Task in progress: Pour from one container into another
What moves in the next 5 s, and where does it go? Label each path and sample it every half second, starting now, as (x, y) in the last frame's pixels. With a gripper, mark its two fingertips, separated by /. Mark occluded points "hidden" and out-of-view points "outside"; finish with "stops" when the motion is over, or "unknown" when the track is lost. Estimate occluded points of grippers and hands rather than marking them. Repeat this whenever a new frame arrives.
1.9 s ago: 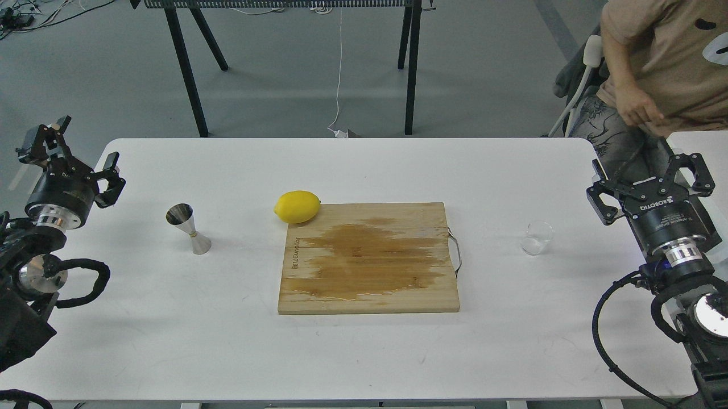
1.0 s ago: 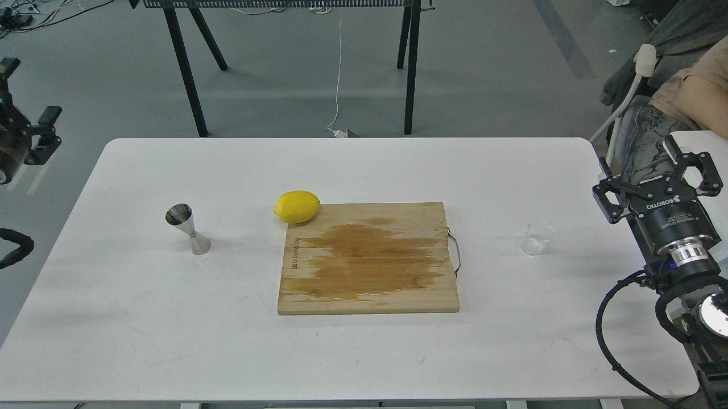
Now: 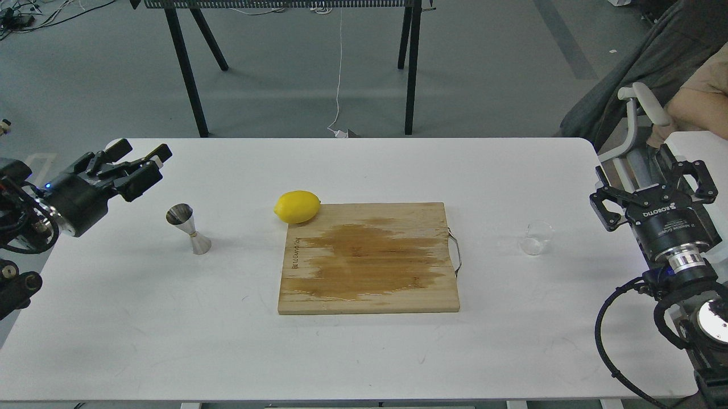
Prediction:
steel jigger: (189, 228) (189, 228) (189, 228) (189, 228) (189, 228) (189, 228) (189, 228) (190, 228) (192, 228) (205, 182) (222, 121)
robot's left gripper: (168, 154)/(130, 147) (175, 214)/(138, 209) (190, 239)/(155, 238) (205, 242)/(171, 242) (215, 234)/(180, 234) (218, 227)/(182, 227) (228, 223)/(196, 223) (224, 222)/(197, 222) (215, 221)/(200, 221) (211, 221)/(207, 220) (218, 140)/(213, 139)

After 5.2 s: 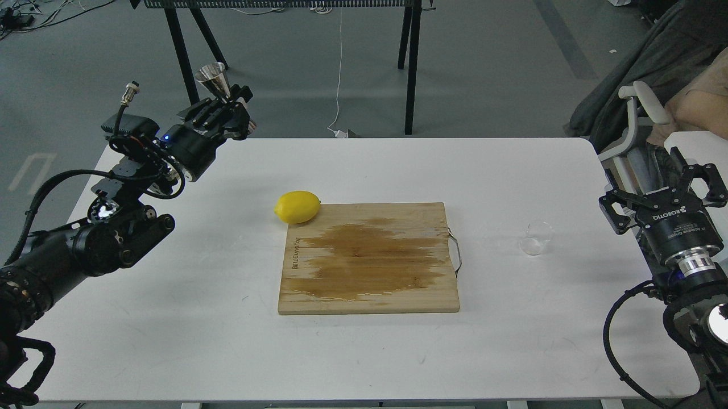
steel jigger: (229, 99) (373, 165) (364, 210) (364, 216) (364, 228) (362, 237) (361, 242) (364, 250) stops
robot's left gripper: (255, 90)/(251, 89) (401, 162)/(397, 161) (385, 205)/(381, 204) (385, 213)/(380, 211) (386, 228)/(379, 225) (385, 236)/(376, 231) (385, 237)/(370, 230) (389, 248)/(360, 234) (389, 257)/(359, 242) (390, 262)/(360, 247) (392, 263)/(362, 248)

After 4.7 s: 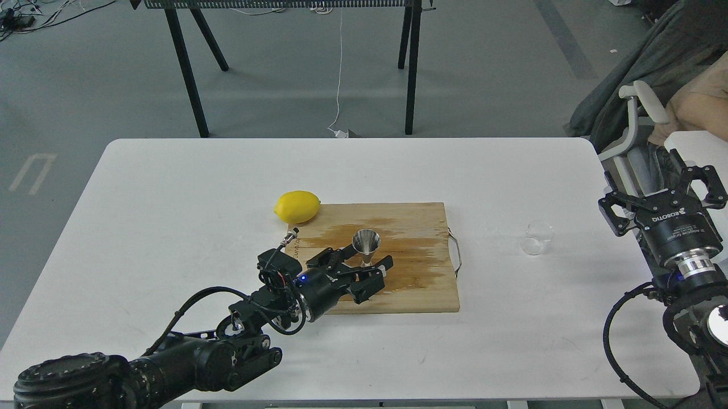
robot's left gripper: (392, 262)/(362, 248) (392, 263)/(362, 248) (387, 262)/(357, 247) (383, 266)/(353, 252) (373, 265)/(344, 250) (362, 271)/(333, 257) (289, 207)/(265, 209) (177, 125)/(184, 160) (100, 112)/(125, 152) (119, 122)/(144, 161) (117, 129)/(142, 168)
robot's right gripper: (673, 152)/(612, 171) (673, 151)/(612, 171) (673, 151)/(612, 171) (673, 152)/(612, 172) (672, 152)/(612, 172) (672, 153)/(611, 172) (671, 152)/(610, 171) (662, 154)/(603, 174) (639, 149)/(581, 167) (629, 221)/(579, 231) (597, 200)/(551, 213)

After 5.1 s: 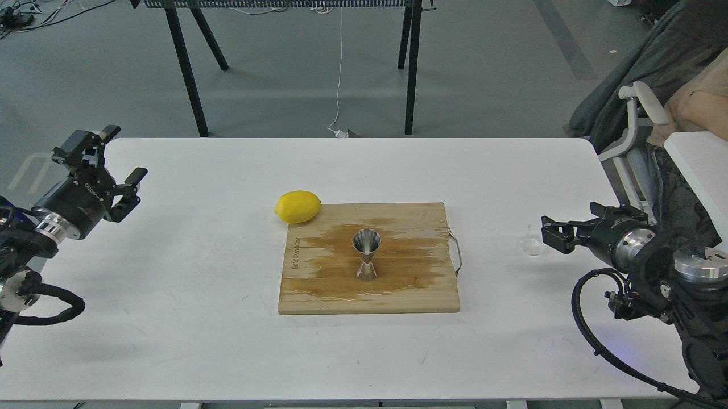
small clear glass cup: (537, 239) (537, 239) (537, 239) (537, 239) (537, 239) (537, 238) (536, 238) (535, 236) (527, 217) (493, 170) (433, 188)
robot's right gripper: (591, 209)/(546, 221) (574, 240)/(533, 248) (569, 240)/(528, 247) (567, 238)/(526, 246) (564, 233)/(523, 241) (559, 231)/(525, 238) (554, 228)/(528, 234) (547, 228)/(525, 233) (541, 214)/(520, 220) (504, 152)/(483, 168) (434, 168)/(421, 190)

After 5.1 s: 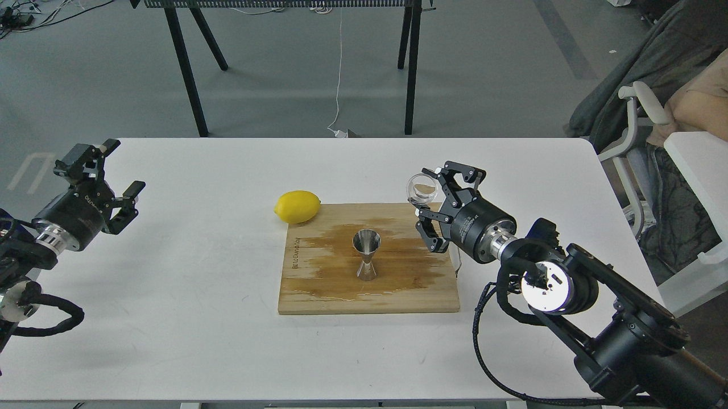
small clear glass cup: (423, 191) (394, 204) (371, 210) (358, 206) (372, 199) (369, 203) (369, 207) (367, 206) (357, 212) (352, 222) (344, 215)
robot's right gripper: (425, 170)/(414, 193) (388, 181)/(383, 205) (366, 190)/(368, 213) (351, 192)/(357, 213) (363, 188)/(372, 207) (359, 193)/(370, 209) (357, 201)/(371, 214) (358, 202)/(372, 213) (346, 205)/(360, 217) (340, 213)/(353, 227) (332, 211)/(347, 222)

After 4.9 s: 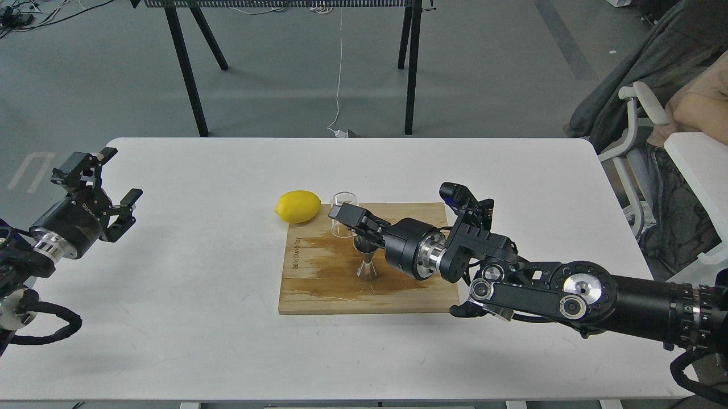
small clear glass cup: (344, 215) (351, 217) (361, 214) (365, 198) (432, 157) (548, 171) (555, 227) (550, 247) (542, 250) stops
robot's right gripper: (332, 210)/(347, 221) (340, 213)/(356, 221) (347, 215)/(363, 221) (351, 203)/(367, 210) (443, 128)/(434, 151) (574, 166)/(549, 173) (581, 230)/(558, 231) (562, 241)/(540, 242) (556, 242)/(529, 244) (566, 242)/(523, 246) (567, 225)/(522, 232)

